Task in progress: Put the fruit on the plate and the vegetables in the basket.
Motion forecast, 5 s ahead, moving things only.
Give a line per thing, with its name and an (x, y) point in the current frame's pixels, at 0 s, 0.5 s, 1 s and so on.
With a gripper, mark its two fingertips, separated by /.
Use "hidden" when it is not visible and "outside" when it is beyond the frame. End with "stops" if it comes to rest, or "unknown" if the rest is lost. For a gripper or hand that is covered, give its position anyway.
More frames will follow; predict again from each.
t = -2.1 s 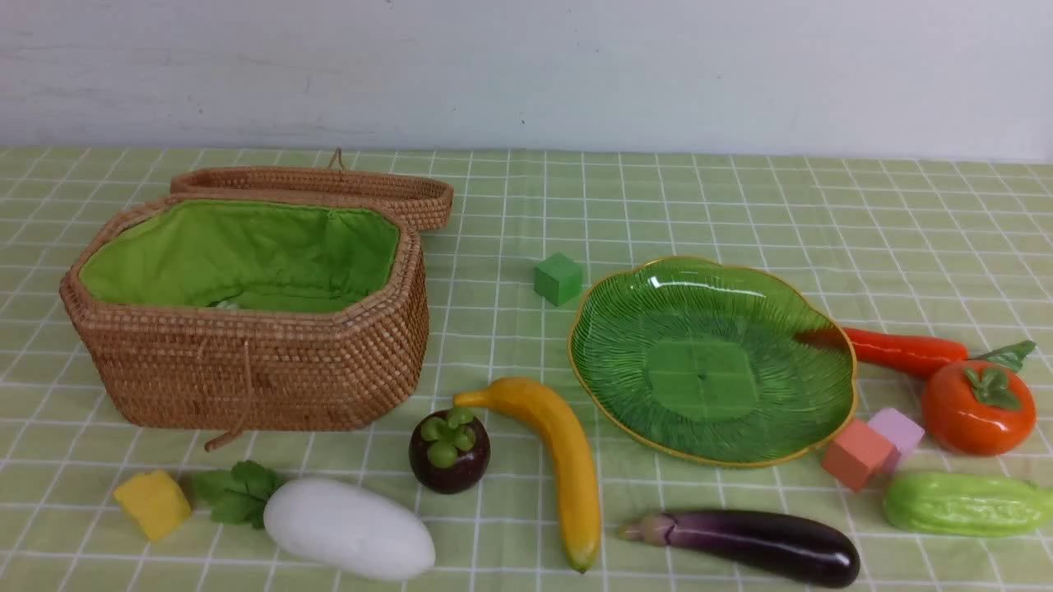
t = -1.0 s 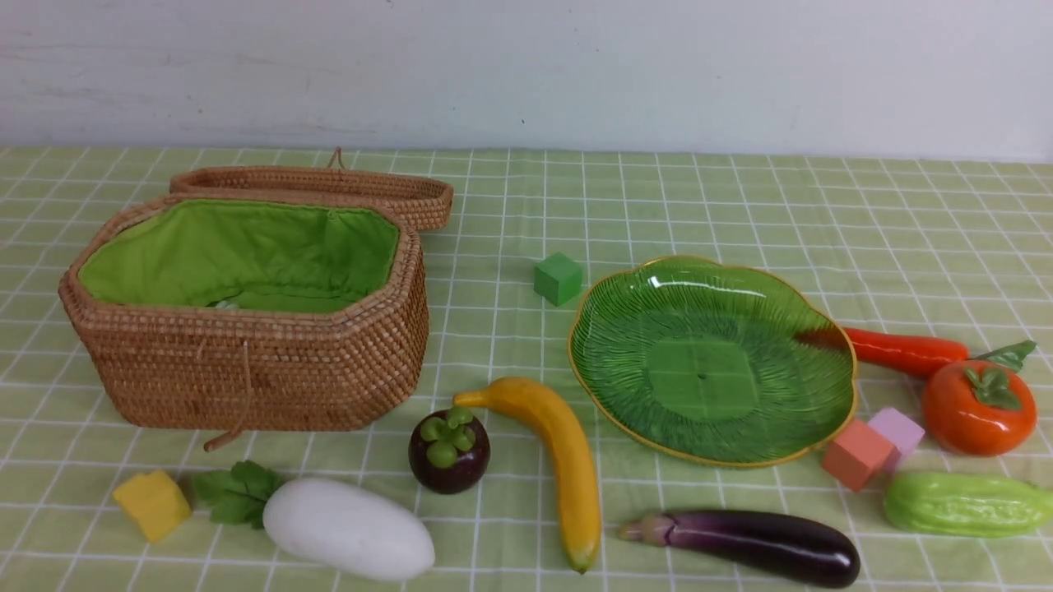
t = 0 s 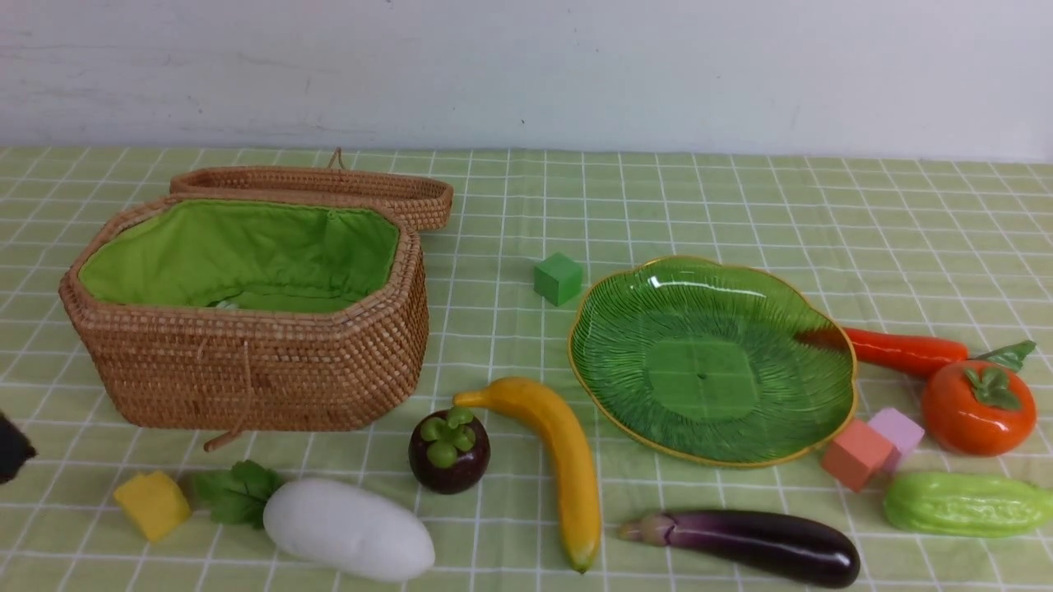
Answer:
white radish with green leaves: (324, 521) (324, 521) (324, 521) (324, 521) (324, 521) (324, 521) (320, 520) (319, 520) (306, 517) (268, 467) (198, 346)
robot's left gripper: (7, 438)/(7, 438) (210, 532)/(210, 532) (261, 561)/(261, 561) (310, 551)/(310, 552) (325, 485)/(343, 563) (363, 477)/(350, 561) (372, 502)/(348, 574) (373, 511)/(354, 581) (371, 474)/(357, 553) (340, 453)/(353, 534) (250, 281)/(287, 360)

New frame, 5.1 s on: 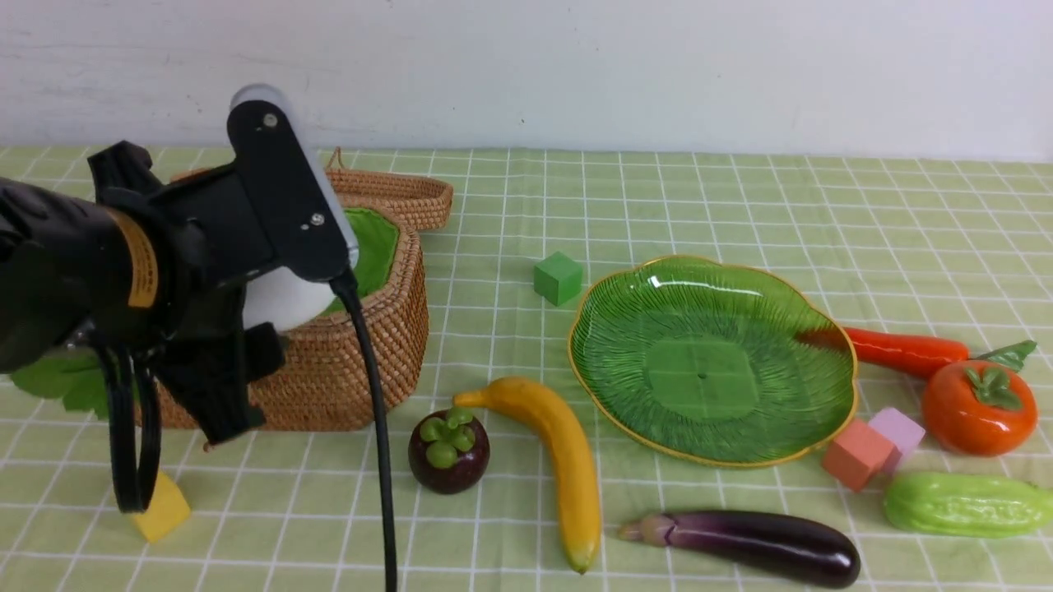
white radish with green leaves: (184, 322) (206, 261) (224, 245) (262, 270) (296, 296) (296, 296) (296, 296) (296, 296) (296, 296) (296, 296) hidden
dark purple mangosteen: (449, 451) (449, 451) (449, 451) (449, 451) (449, 451) (449, 451) (449, 451) (449, 451) hidden hidden (564, 347)
robot's left gripper: (233, 258)/(272, 336) (251, 194)/(285, 268) (249, 183)/(282, 246) (269, 154)/(307, 223) (238, 148)/(298, 209) (450, 438)/(450, 438) (438, 425)/(511, 464) (436, 406)/(504, 449) (442, 422)/(506, 466) (416, 423)/(478, 461) (506, 340)/(583, 373)

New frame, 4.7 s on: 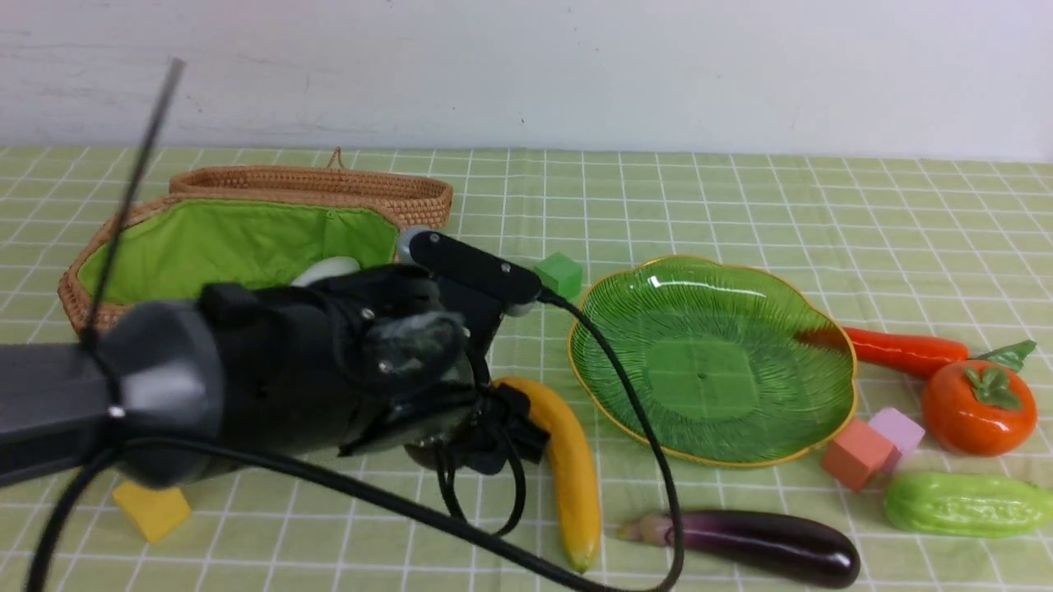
dark purple mangosteen: (448, 428) (642, 293) (704, 298) (664, 361) (667, 393) (663, 380) stops
yellow banana: (555, 457) (555, 457) (555, 457) (555, 457) (555, 457) (554, 457) (553, 457) (546, 422) (634, 313) (771, 260) (741, 325)
robot's left gripper: (417, 399)/(490, 429) (599, 274)/(675, 309) (685, 281)/(750, 314) (682, 294)/(761, 335) (607, 343)/(624, 346) (558, 446)/(604, 456) (543, 503)/(605, 521) (516, 505)/(557, 520) (628, 340)/(669, 362) (762, 322)/(803, 349) (761, 322)/(829, 358)

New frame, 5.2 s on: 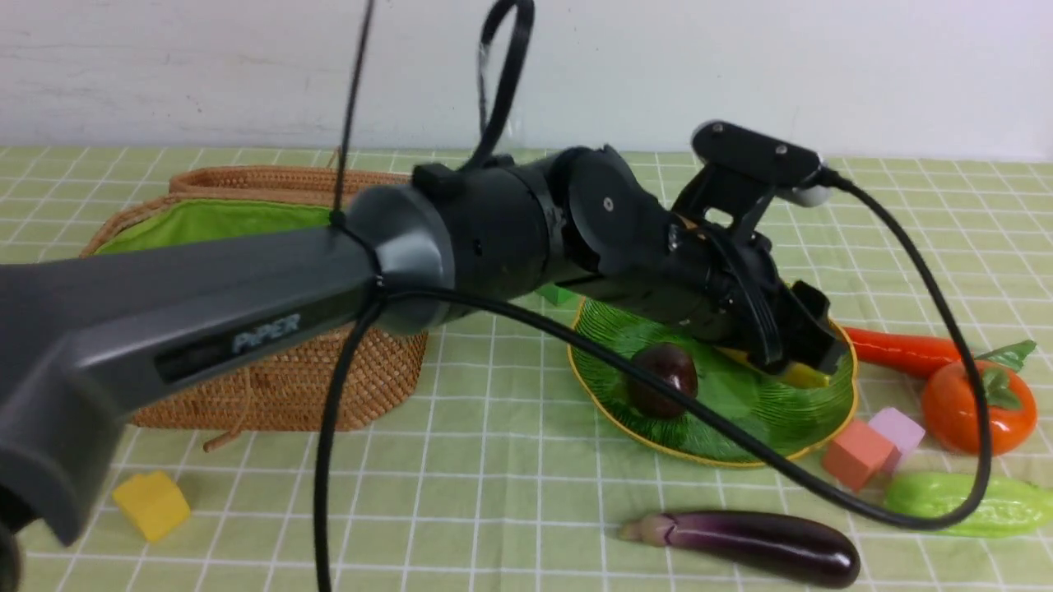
yellow banana: (727, 340) (740, 337) (715, 358) (709, 367) stops
purple eggplant: (750, 543) (750, 543) (750, 543) (750, 543) (750, 543) (750, 543) (744, 542) (738, 542) (735, 543) (741, 548) (727, 472)
robot's left gripper: (783, 312)/(838, 340) (709, 279)/(710, 279) (451, 303)/(451, 303) (99, 362)/(99, 363) outside outside outside outside outside outside outside
robot's right gripper: outside outside outside (867, 467)/(884, 448) (789, 535)/(810, 498) (778, 582)/(808, 518) outside/(781, 541) outside/(783, 550) outside/(782, 555) outside/(790, 565) (781, 582)/(802, 533)

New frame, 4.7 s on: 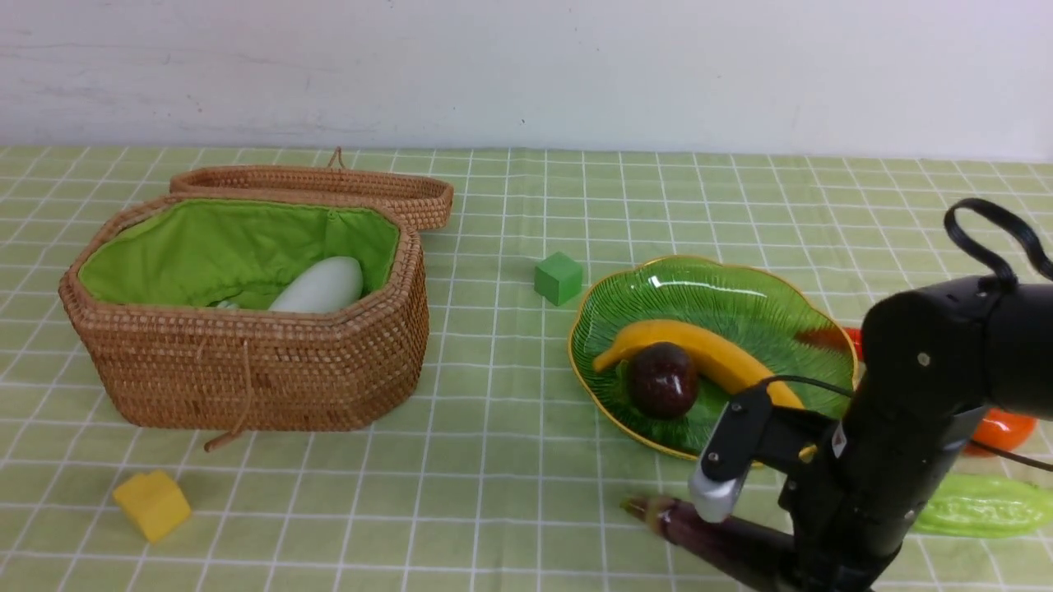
purple eggplant: (745, 553) (711, 402) (466, 168) (283, 124) (249, 141) (263, 280) hidden hidden hidden hidden hidden
robot's left gripper: outside outside outside outside outside outside outside (62, 443)/(65, 451) (67, 538)/(68, 552) (63, 561)/(64, 578) (61, 574)/outside
robot's right gripper: outside/(805, 573) (750, 498)/(781, 457) (479, 288)/(524, 250) (254, 189)/(304, 160) (254, 222)/(298, 191) (252, 237)/(313, 187) (433, 192)/(434, 190) (728, 229)/(730, 227) (980, 493)/(1002, 446) (966, 531)/(985, 460) (948, 541)/(958, 475)

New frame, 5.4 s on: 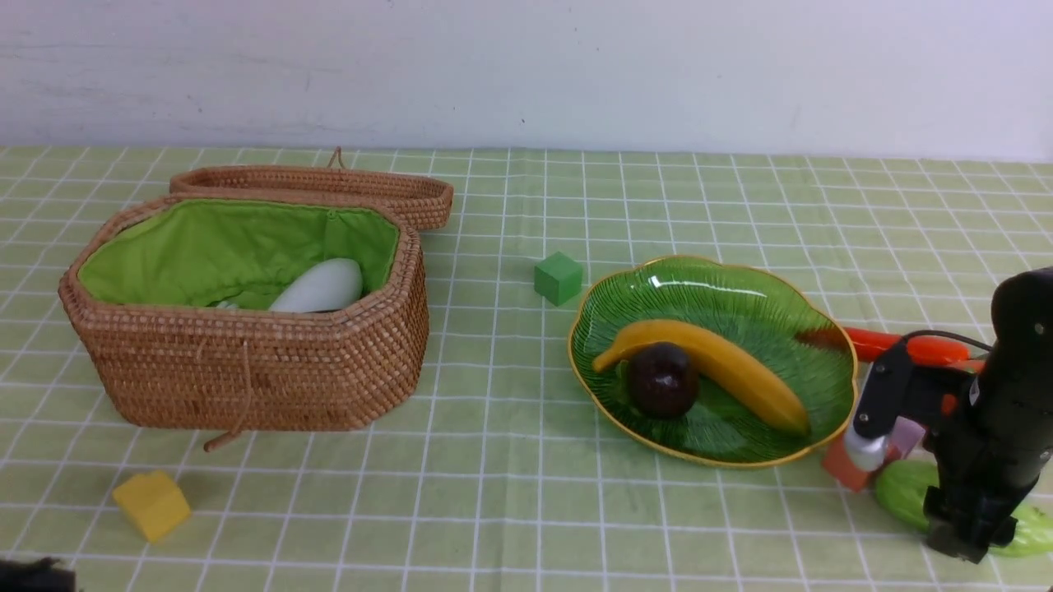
light green gourd: (964, 510) (992, 517) (835, 406) (456, 209) (369, 239) (283, 270) (264, 274) (248, 278) stops
robot's left gripper: outside outside (37, 481)/(41, 496) outside outside outside outside (34, 367)/(41, 379) (44, 385)/(50, 400) (42, 410)/(48, 426) (39, 424)/(47, 443)
robot's right gripper: (942, 546)/(950, 494) (978, 561)/(996, 511) (810, 402)/(859, 371) (402, 224)/(456, 196) (254, 190)/(307, 161) (231, 213)/(306, 165) (380, 185)/(385, 180) (724, 117)/(725, 117) outside (953, 358)/(1049, 365) (973, 382)/(1050, 417)

